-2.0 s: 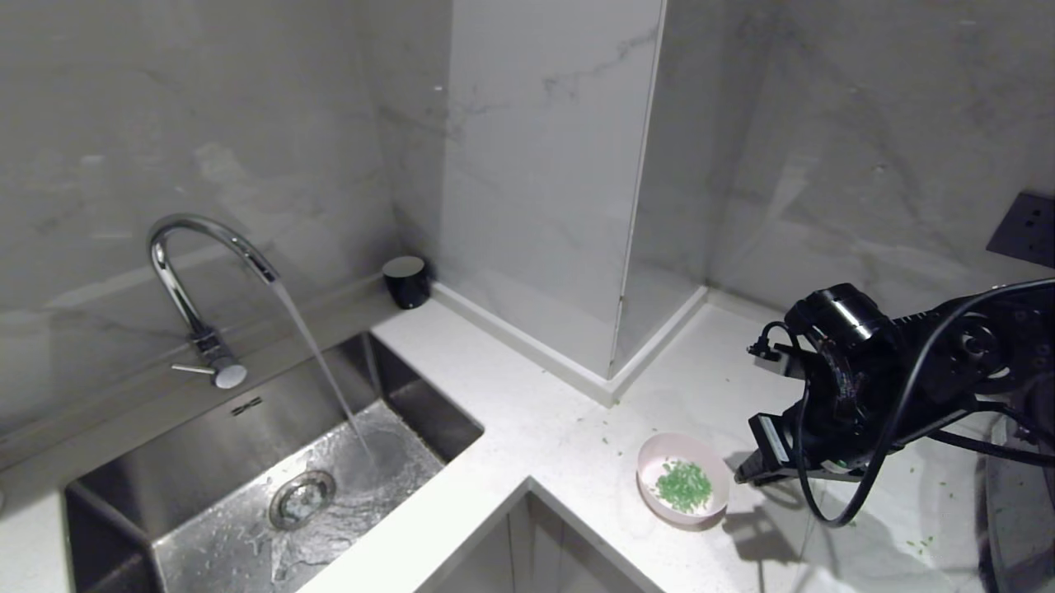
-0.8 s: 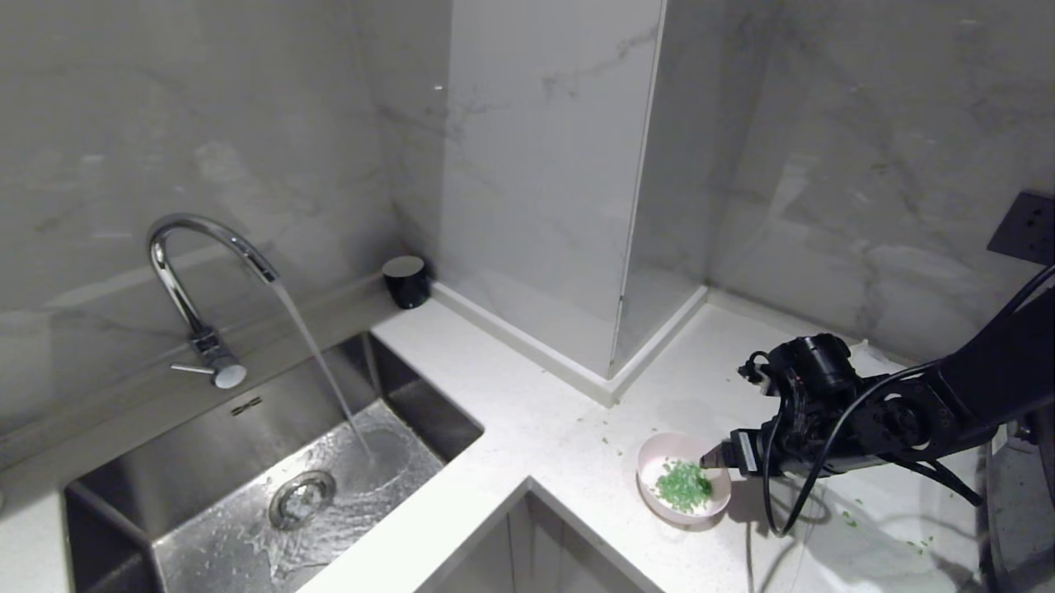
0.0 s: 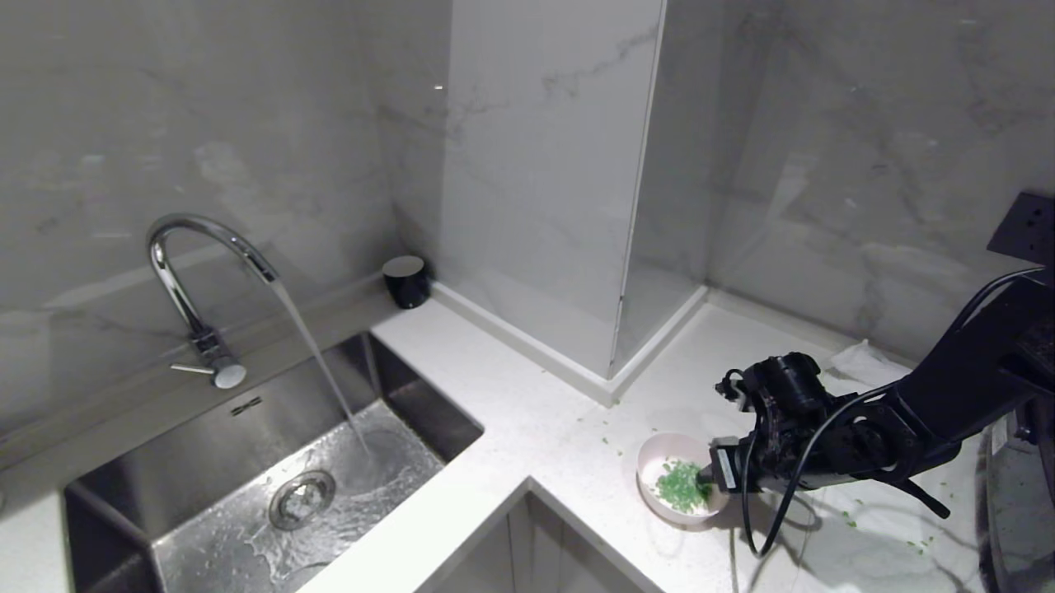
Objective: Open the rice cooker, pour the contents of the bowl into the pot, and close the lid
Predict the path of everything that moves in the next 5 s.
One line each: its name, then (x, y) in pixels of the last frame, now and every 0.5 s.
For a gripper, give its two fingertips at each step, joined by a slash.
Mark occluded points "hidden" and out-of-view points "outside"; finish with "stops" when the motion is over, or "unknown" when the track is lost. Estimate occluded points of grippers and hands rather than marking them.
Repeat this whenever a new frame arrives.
pink bowl of chopped greens: (682, 479) (665, 478) (632, 457) (593, 435) (557, 424) (529, 439) stops
robot's right gripper: (701, 482)/(730, 480) (698, 470)/(699, 470) (668, 448)/(669, 448) (623, 424)/(624, 424) (588, 408)/(589, 408) (561, 427)/(562, 427) (545, 422)/(578, 418) (553, 403)/(607, 398) (602, 360)/(676, 356) (786, 330)/(888, 321) (1027, 329)/outside

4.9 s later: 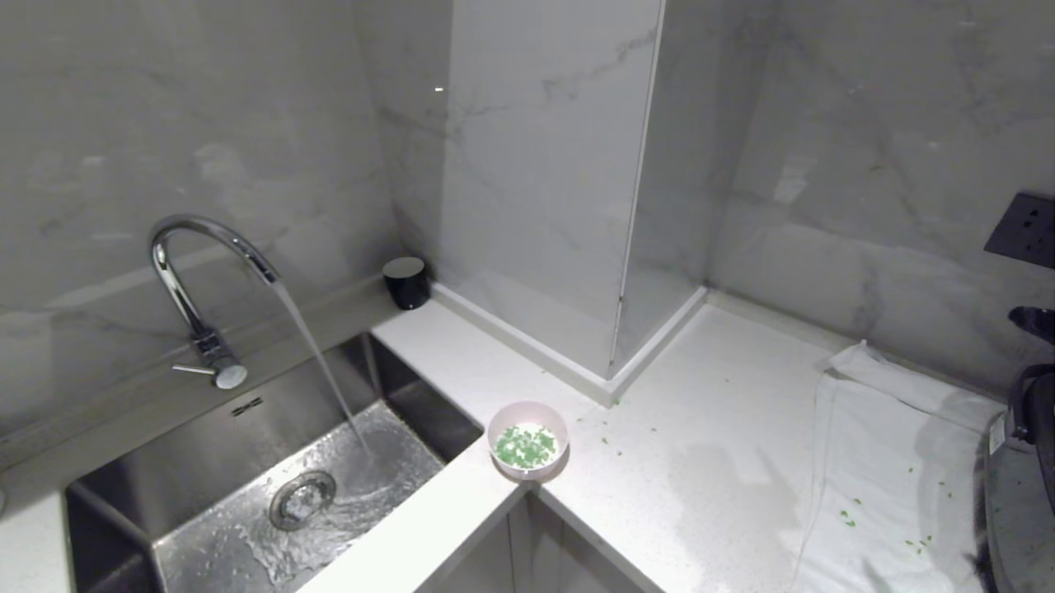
robot's left gripper: outside outside outside outside outside outside outside outside outside outside (78, 369)/(82, 369)
robot's right gripper: (1003, 321)/outside outside/(883, 185) outside outside outside outside outside outside outside outside outside

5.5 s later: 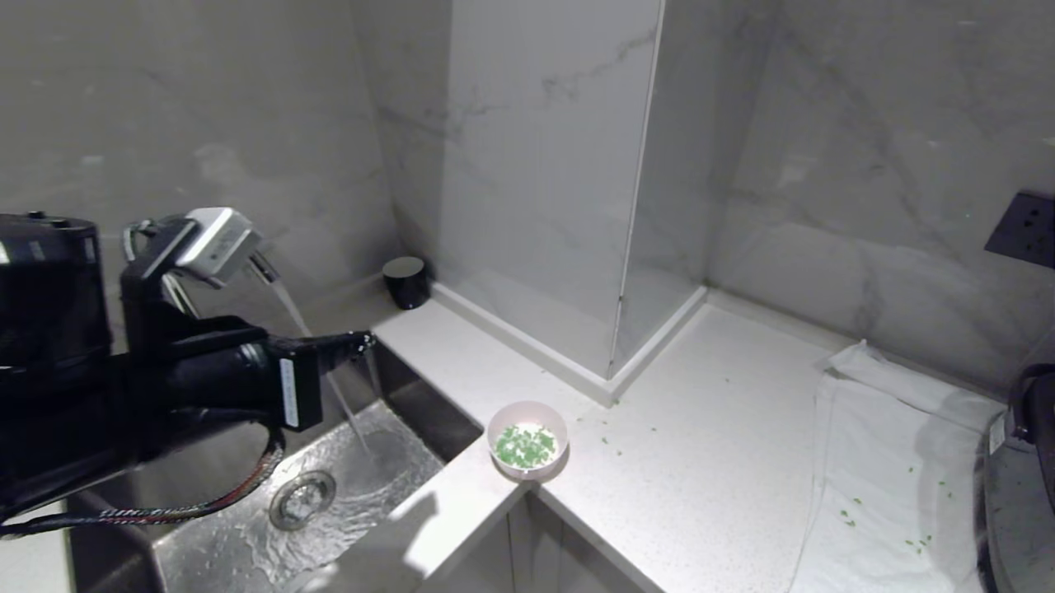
robot's left gripper: (360, 344)/(363, 345) (435, 378)/(438, 379) (451, 416)/(453, 416) (447, 411)/(485, 412) (447, 404)/(503, 404) (439, 404)/(502, 397) (433, 413)/(498, 407) (447, 431)/(513, 428) (455, 439)/(520, 437) (474, 440)/(503, 439) (484, 441)/(487, 441)

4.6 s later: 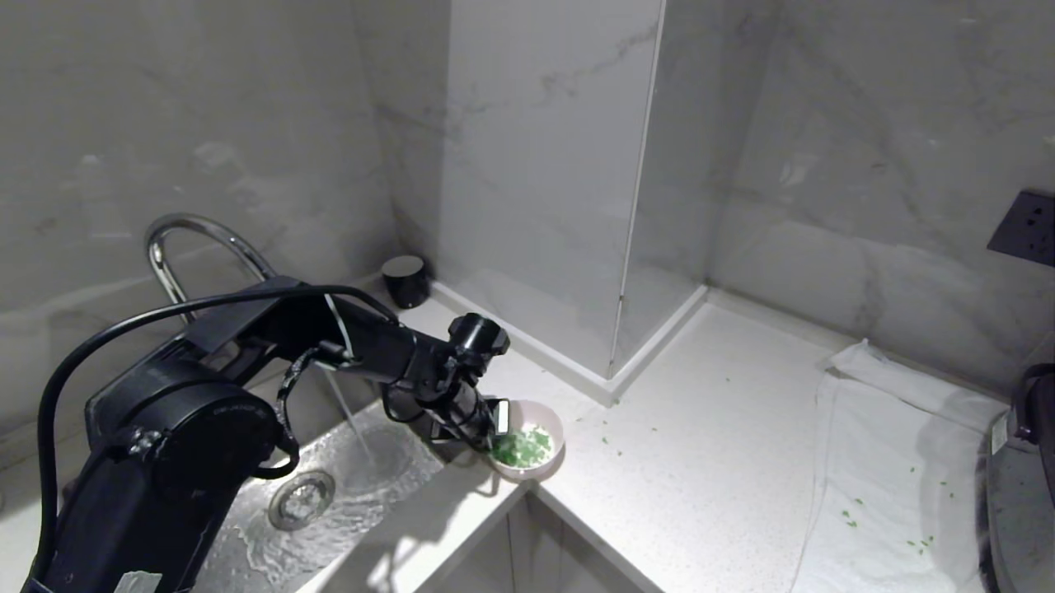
pink bowl of chopped greens: (524, 441) (516, 439) (495, 430) (439, 418) (391, 409) (356, 399) (337, 392) (327, 388) (318, 384) stops
robot's left gripper: (482, 441)/(494, 440) (483, 440)/(486, 440) (464, 435)/(467, 435) (416, 429)/(419, 428) (360, 423)/(363, 421) (328, 417)/(331, 416) (308, 407)/(310, 406) (298, 404)/(301, 403) stops

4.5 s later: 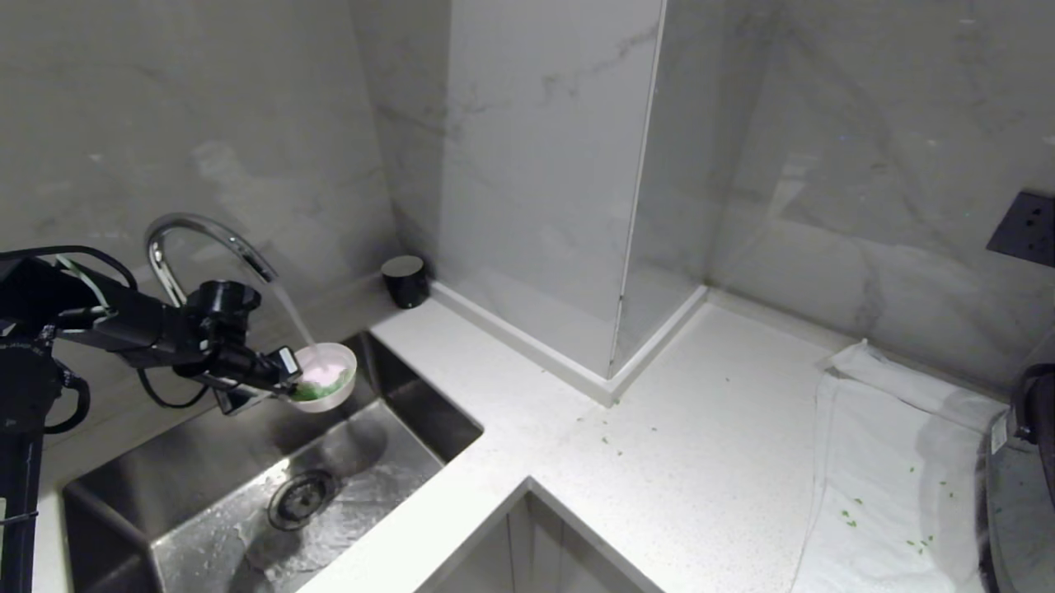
pink bowl of chopped greens: (316, 377) (317, 380) (318, 382) (318, 384) (318, 386) (319, 388) (323, 394) (360, 393) (396, 393) (431, 397) (468, 402)
robot's left gripper: (292, 395)/(295, 393) (292, 401)/(295, 399) (292, 400)/(294, 398) (292, 402)/(294, 401) (292, 402)/(294, 401) (292, 404)/(294, 402) (297, 409)/(300, 407) (329, 405)/(331, 403) (369, 405)/(372, 404) (404, 405)/(407, 404) (439, 412)/(442, 410)

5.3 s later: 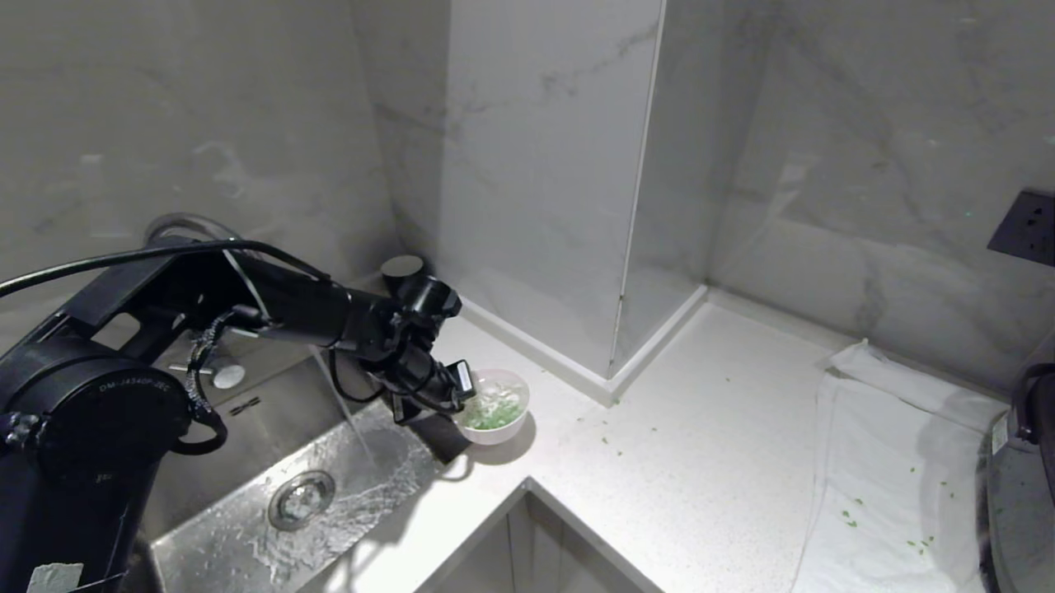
pink bowl of chopped greens: (490, 407) (519, 422) (527, 431) stops
robot's left gripper: (459, 417)/(462, 415) (487, 430)/(490, 429) (496, 439)/(499, 438) (503, 435)/(505, 434) (490, 436)/(520, 426) (469, 433)/(520, 414) (423, 418)/(486, 393) (342, 429)/(415, 392) (220, 441)/(297, 388) (147, 434)/(223, 379) (160, 400)/(225, 350)

